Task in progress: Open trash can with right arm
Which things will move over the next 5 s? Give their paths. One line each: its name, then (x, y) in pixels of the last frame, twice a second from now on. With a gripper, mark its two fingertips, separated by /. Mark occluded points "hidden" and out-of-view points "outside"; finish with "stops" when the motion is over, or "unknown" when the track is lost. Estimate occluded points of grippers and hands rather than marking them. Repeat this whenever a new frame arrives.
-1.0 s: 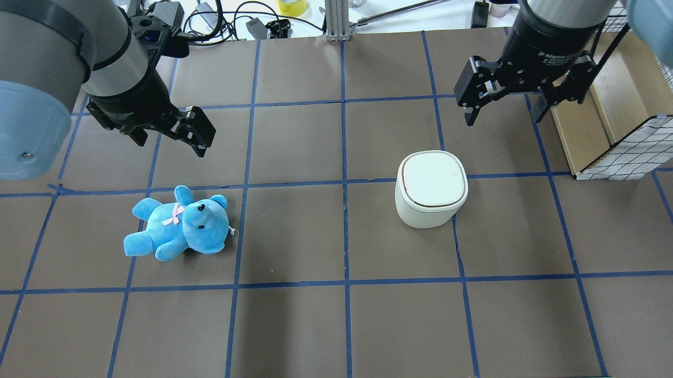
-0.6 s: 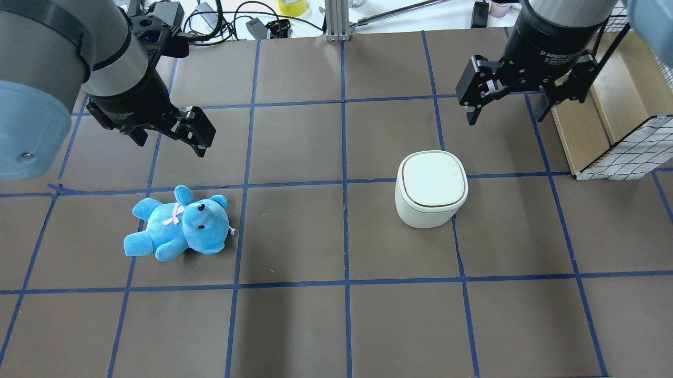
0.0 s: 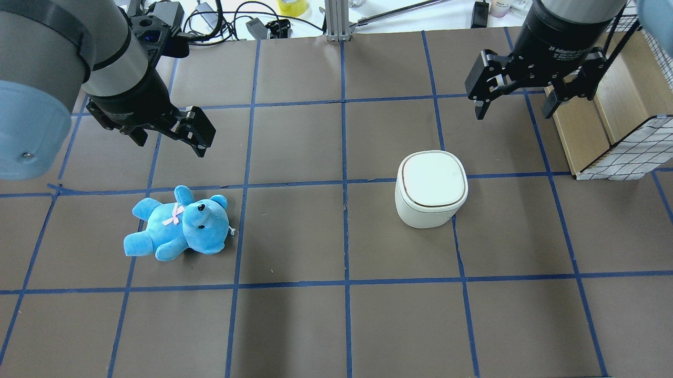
robot's right gripper: (481, 116)/(543, 115) (488, 113)/(550, 114) (487, 113)/(549, 114) (487, 113)/(549, 114) (488, 114)/(549, 115) (489, 115)/(551, 115) (489, 114)/(551, 115) (491, 113)/(548, 113) (495, 121)/(521, 121) (495, 141)/(495, 141) (479, 158)/(479, 158)

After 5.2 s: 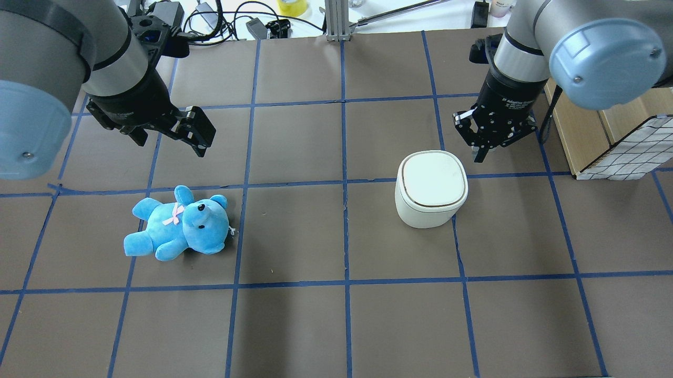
robot's right gripper: (475, 162)/(475, 162) (468, 169)/(469, 169) (466, 173)/(467, 173) (462, 175)/(463, 175) (460, 179)/(460, 179) (459, 181)/(459, 181) (458, 181)/(458, 181) (464, 165)/(467, 165) (468, 125)/(510, 126) (485, 100)/(545, 99) (485, 99)/(545, 98)

